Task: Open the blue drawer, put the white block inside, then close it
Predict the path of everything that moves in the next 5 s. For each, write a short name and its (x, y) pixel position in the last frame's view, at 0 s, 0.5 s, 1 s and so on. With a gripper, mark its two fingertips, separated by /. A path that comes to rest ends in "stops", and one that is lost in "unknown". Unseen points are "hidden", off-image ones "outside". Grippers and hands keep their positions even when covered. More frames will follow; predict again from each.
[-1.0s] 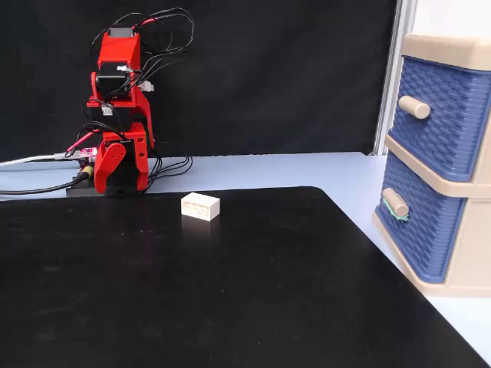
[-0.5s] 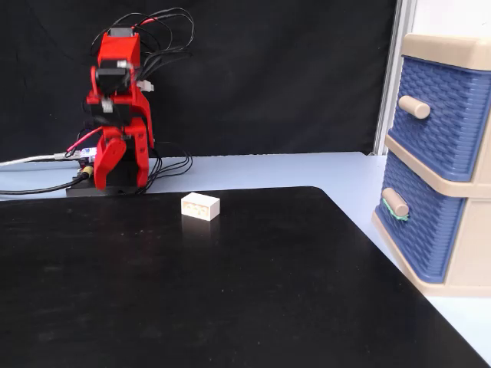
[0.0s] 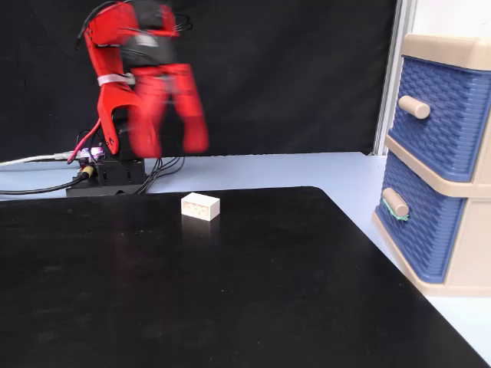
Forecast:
white block: (200, 206) (200, 206) (200, 206) (200, 206) (200, 206) (200, 206) (200, 206) (200, 206) (204, 203) (201, 205) (191, 195)
blue drawer with green-banded handle: (445, 213) (445, 213) (445, 213) (435, 213) (410, 212) (400, 212) stops
red robot gripper: (146, 156)/(196, 151) (323, 217)/(345, 174) (366, 228)/(378, 187) (374, 231)/(385, 194) (331, 227)/(344, 200) (284, 219)/(301, 199) (234, 208)/(256, 192) (183, 197)/(211, 186) (185, 205)/(210, 193) (188, 210)/(207, 197) (178, 195)/(199, 184)

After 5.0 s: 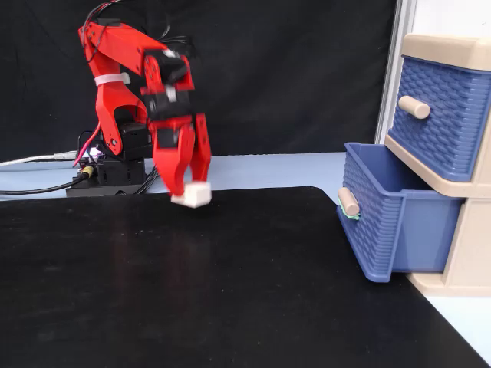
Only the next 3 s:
white block: (191, 195) (321, 93) (389, 150) hidden hidden hidden hidden
blue drawer with green-banded handle: (400, 212) (400, 212) (400, 212) (408, 212) (429, 213) (445, 213) (445, 213)
red robot gripper: (178, 195)/(199, 184) (305, 104)/(338, 81) (371, 145)/(401, 120) (339, 185)/(379, 167) (340, 214)/(384, 195) (266, 162)/(317, 149) (148, 159)/(194, 155)

